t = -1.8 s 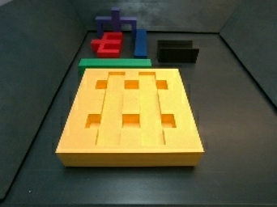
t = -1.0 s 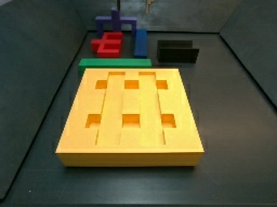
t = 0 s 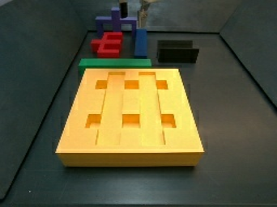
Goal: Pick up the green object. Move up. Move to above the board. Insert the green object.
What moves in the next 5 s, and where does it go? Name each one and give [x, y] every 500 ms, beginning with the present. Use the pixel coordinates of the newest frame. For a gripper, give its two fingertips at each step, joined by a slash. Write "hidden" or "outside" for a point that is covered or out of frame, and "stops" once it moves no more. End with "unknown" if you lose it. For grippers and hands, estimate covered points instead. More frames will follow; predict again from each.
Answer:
robot gripper: [141, 28]/[124, 18] [136, 33]/[126, 20] [129, 53]/[127, 36] [122, 61]/[122, 43] [118, 67]/[118, 48] [116, 71]/[117, 52] [115, 73]/[116, 55] [114, 71]/[115, 59] [113, 70]/[114, 62] [113, 70]/[114, 62] [113, 66]/[114, 58]

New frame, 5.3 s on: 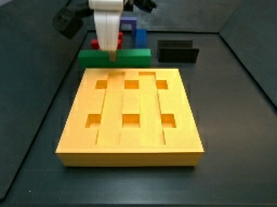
green rectangular bar: [115, 58] [112, 27] hidden hidden hidden hidden hidden hidden [115, 13] [113, 43] [115, 71]
robot gripper: [113, 61]/[113, 54] [109, 30]/[110, 24] outside outside outside outside outside outside outside [130, 38]/[101, 37] [129, 68]/[103, 68]

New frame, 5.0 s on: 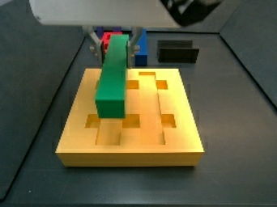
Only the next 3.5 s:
green rectangular bar: [115, 71] [113, 87] [111, 95] [111, 98] stops
robot gripper: [129, 68]/[103, 68] [125, 85]/[101, 84] [123, 92]/[100, 91] [122, 95]/[99, 94] stops

